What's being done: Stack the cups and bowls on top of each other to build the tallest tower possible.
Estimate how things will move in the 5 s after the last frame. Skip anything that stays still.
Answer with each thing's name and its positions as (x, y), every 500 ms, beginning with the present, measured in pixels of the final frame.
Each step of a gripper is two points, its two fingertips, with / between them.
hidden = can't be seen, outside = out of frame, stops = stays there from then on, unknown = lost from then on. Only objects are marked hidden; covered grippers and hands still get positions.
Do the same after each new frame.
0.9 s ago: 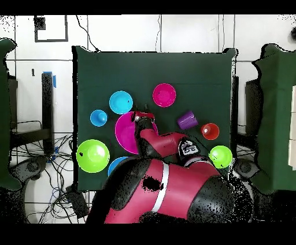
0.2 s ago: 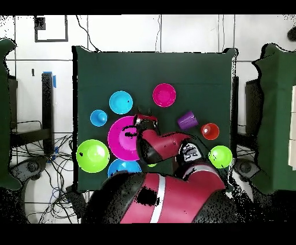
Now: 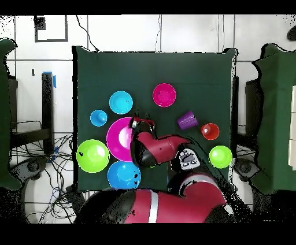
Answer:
large magenta bowl: (129, 139) (129, 139) (129, 139) (129, 139) (129, 139) (130, 137) (133, 133) (137, 126) (139, 123) (139, 122) (140, 119)
gripper: (138, 111)/(146, 113) (135, 120)/(143, 123) (133, 122)/(141, 124) (131, 126)/(139, 128) (130, 123)/(138, 124) (128, 122)/(136, 123) (129, 120)/(137, 121) (137, 111)/(144, 113) (137, 112)/(145, 112) (134, 113)/(142, 111) (136, 111)/(143, 107)

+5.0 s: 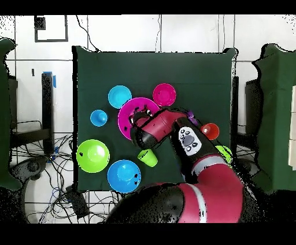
large magenta bowl: (140, 119) (146, 111) (158, 101) (164, 97) (172, 99) (172, 101) (167, 103) stops
small pink bowl: (164, 95) (169, 91) (181, 81) (187, 76) (190, 74) stops
gripper: (136, 111)/(143, 107) (150, 104)/(158, 100) (163, 95)/(171, 92) (165, 92)/(173, 89) (171, 103)/(179, 105) (161, 109)/(170, 109) (147, 108)/(156, 108) (135, 110)/(145, 109) (132, 118)/(141, 119) (128, 122)/(136, 125) (130, 124)/(138, 128)

